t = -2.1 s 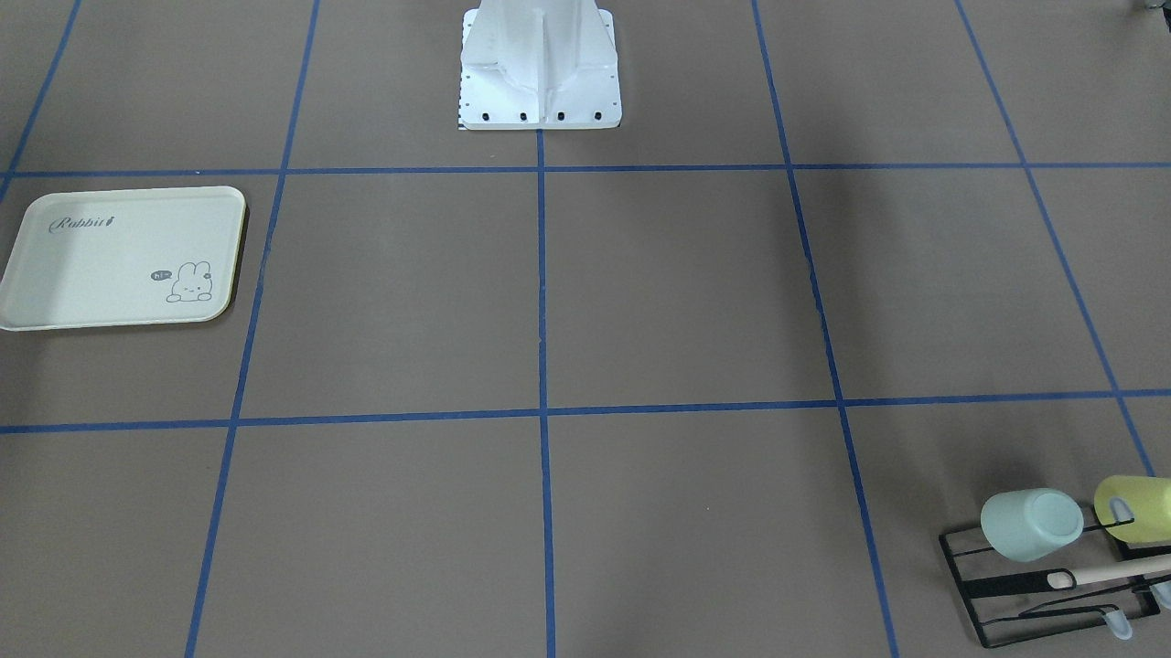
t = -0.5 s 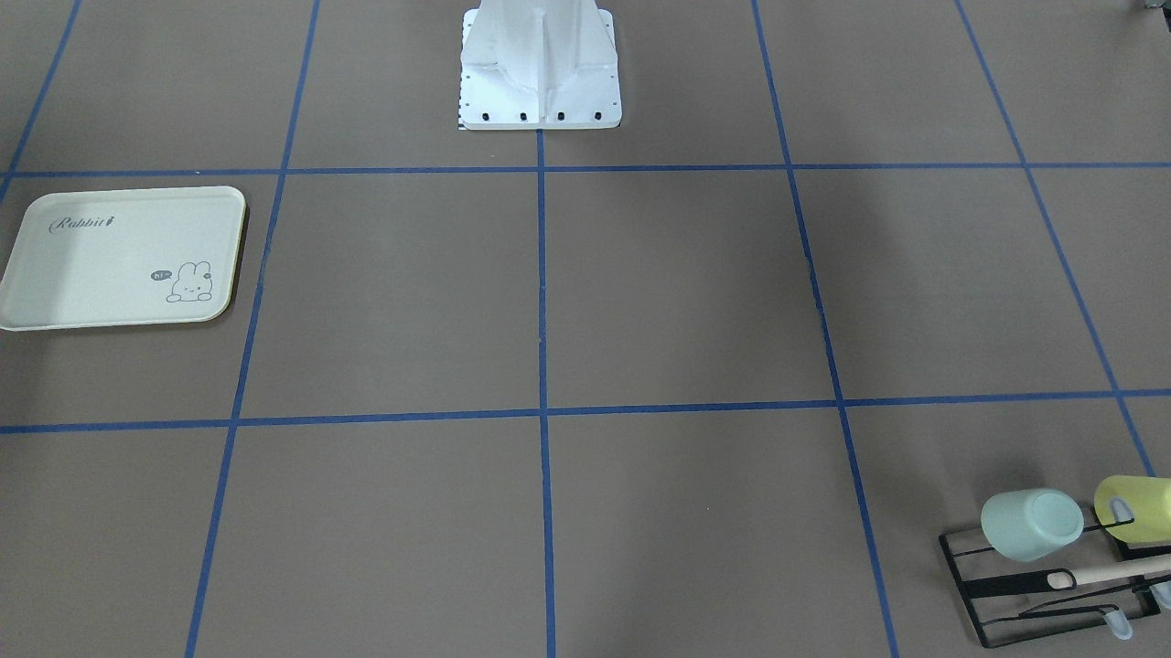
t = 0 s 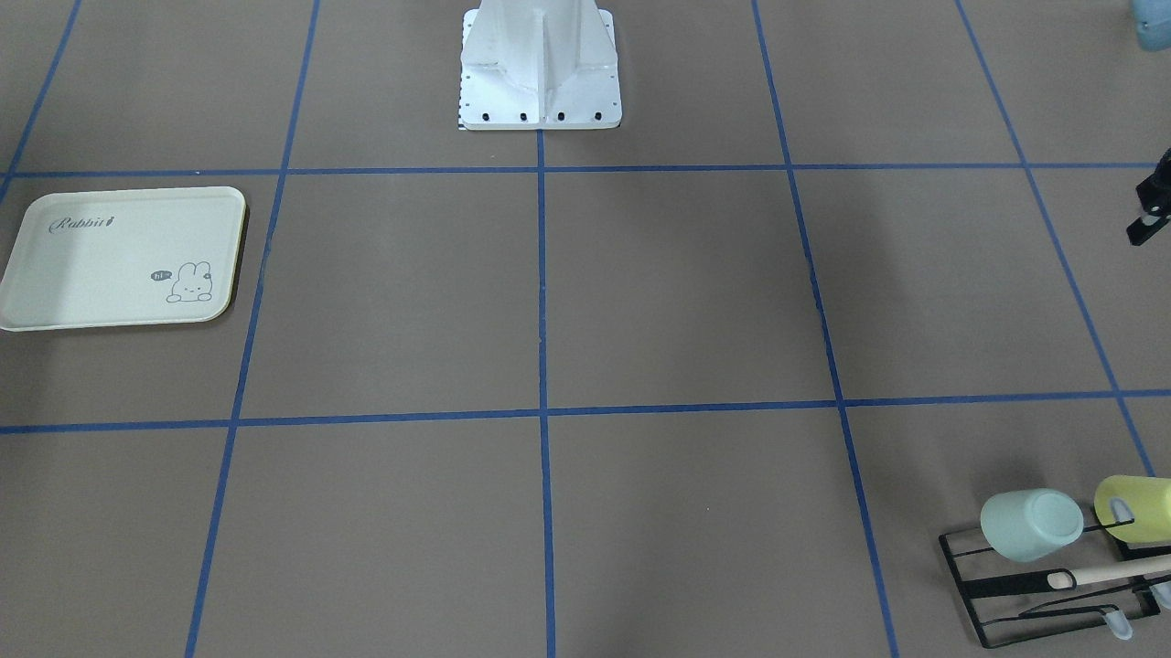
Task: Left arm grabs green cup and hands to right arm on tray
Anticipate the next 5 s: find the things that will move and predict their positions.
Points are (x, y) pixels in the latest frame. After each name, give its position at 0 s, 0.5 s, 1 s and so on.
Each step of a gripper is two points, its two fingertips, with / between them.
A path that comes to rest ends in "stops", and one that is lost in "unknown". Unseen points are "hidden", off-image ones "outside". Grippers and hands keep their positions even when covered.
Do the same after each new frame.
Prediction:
robot's left gripper: outside/(1131, 239) (1139, 335)/(1062, 336) (1107, 409)/(1036, 424) (1079, 441)/(1009, 464) (1075, 473)/(1003, 497) (1059, 477)/(987, 500) (1066, 480)/(990, 501) (1072, 490)/(996, 512) (1082, 501)/(1005, 525) (1081, 509)/(1005, 533) (1080, 512)/(1008, 534)

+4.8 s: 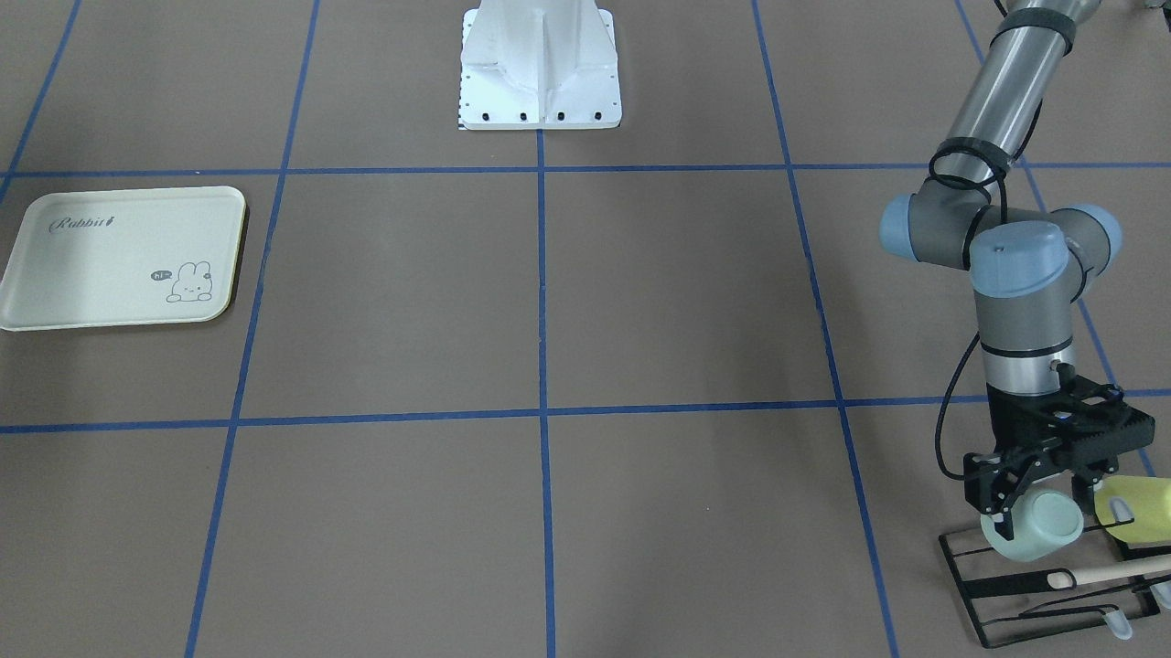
pale green cup: (1030, 523) (1035, 526) (1052, 525) (1069, 524) (1090, 518) (1113, 508) (1039, 488) (923, 435) (787, 340) (651, 245) (617, 206)
robot's left gripper: (1080, 511)/(1006, 534) (1078, 518)/(1018, 537) (1106, 529)/(1051, 546) (1130, 532)/(1071, 547) (1138, 508)/(1078, 520) outside/(1129, 509) (1134, 483)/(1091, 499) (942, 437)/(920, 452) (782, 349)/(779, 360) (667, 242)/(669, 256) (617, 190)/(621, 208)
robot's right gripper: outside outside outside outside outside outside outside (12, 356)/outside (190, 322)/(142, 343) (356, 230)/(309, 269) (444, 140)/(400, 201)

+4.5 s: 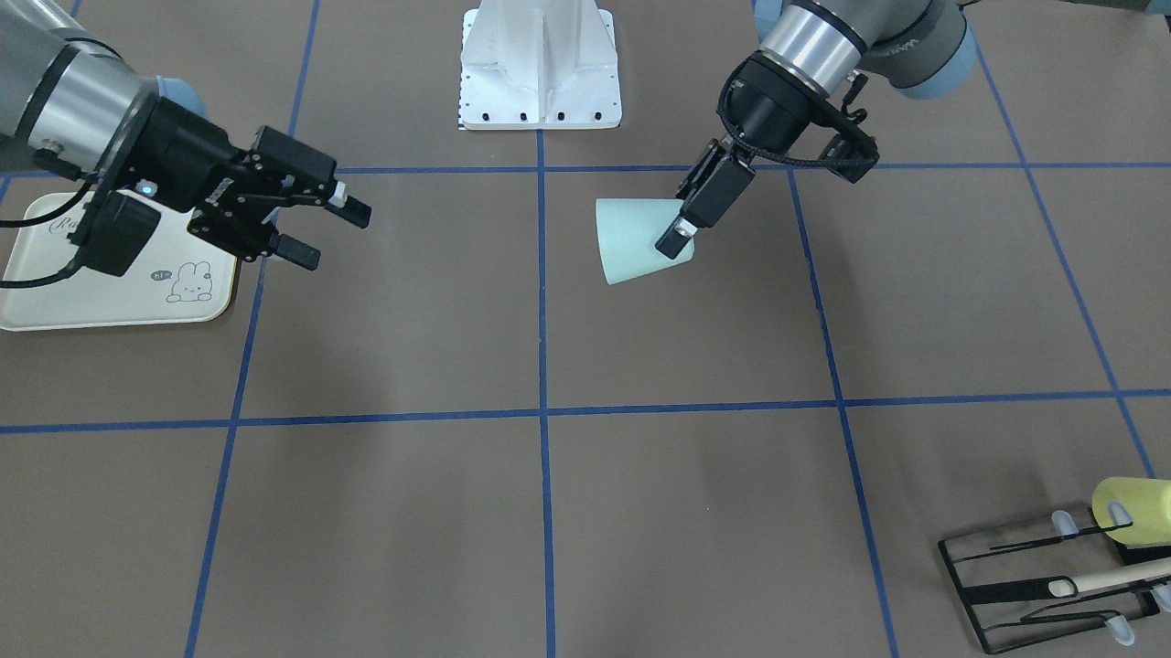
pale green cup: (642, 239) (616, 204) (589, 168) (562, 132) (558, 122) (554, 113) (550, 107) stops
robot's left gripper: (662, 238)/(664, 252) (615, 187)/(620, 206) (588, 151)/(594, 173) (576, 127)/(590, 157) (573, 123)/(594, 160) (566, 105)/(586, 143) (561, 102)/(580, 141) (551, 98)/(568, 138) stops
robot's right gripper: (364, 223)/(317, 263) (449, 136)/(405, 198) (481, 104)/(443, 177) (488, 89)/(454, 168) (490, 87)/(457, 167) (494, 89)/(461, 168) (498, 91)/(466, 166) (499, 93)/(469, 165) (487, 105)/(456, 174) stops

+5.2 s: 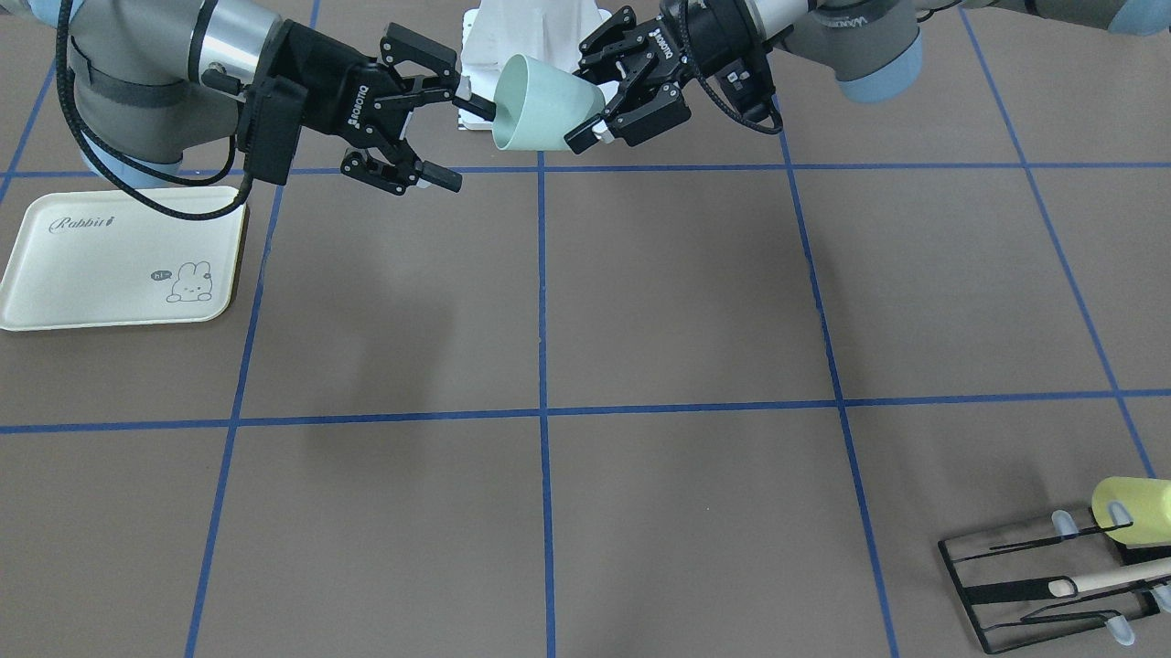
pale green cup: (545, 104) (544, 102) (544, 102) (545, 108) (547, 113) (550, 117) (554, 122) (532, 151) (472, 217) (380, 281) (254, 344)
robot's left gripper: (552, 102)/(568, 142) (551, 99)/(567, 138) (550, 99)/(566, 138) (551, 102)/(567, 141) (552, 104)/(568, 143) (553, 99)/(571, 144) (556, 87)/(578, 141) (571, 117)/(592, 169) (597, 147)/(617, 194) (638, 187)/(651, 217) (687, 225)/(680, 230)
robot's right gripper: (494, 116)/(462, 182) (515, 123)/(483, 186) (525, 129)/(497, 182) (524, 145)/(513, 165) (521, 147)/(517, 155) (522, 145)/(519, 152) (520, 149)/(518, 152) (492, 178)/(491, 181) (428, 243)/(426, 245) (278, 339)/(277, 340) (160, 392)/(157, 394)

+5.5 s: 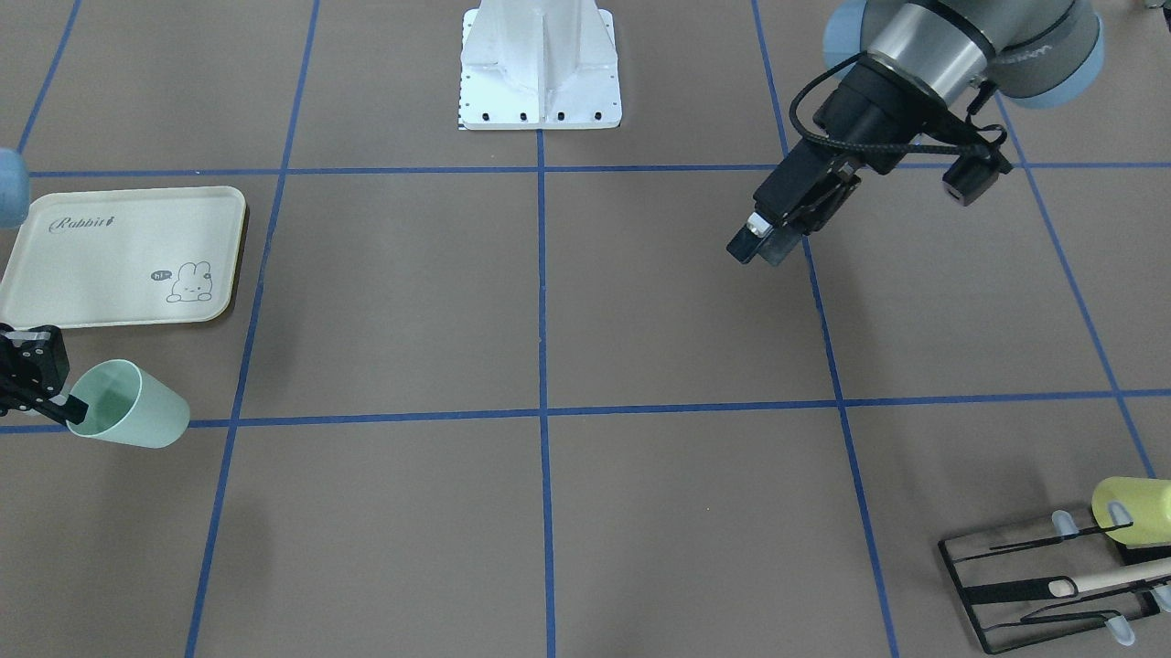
pale green cup: (130, 406) (95, 324) (60, 243) (77, 224) (94, 224) (97, 227) (95, 231) stops
robot's left gripper: (764, 260)/(737, 256) (850, 279)/(812, 277) (902, 272)/(862, 270) (920, 270)/(882, 269) (947, 274)/(909, 274) (1028, 281)/(974, 278) (1051, 277)/(996, 274) (1098, 264)/(1037, 261) (1147, 229)/(1080, 226) outside/(1122, 174) outside
robot's right gripper: (85, 416)/(82, 417) (32, 345)/(28, 346) (5, 243)/(1, 244) (61, 227)/(58, 227) (57, 232)/(54, 233) (64, 235)/(61, 235) (82, 232)/(52, 241) (84, 210)/(16, 235) (28, 216)/outside outside outside

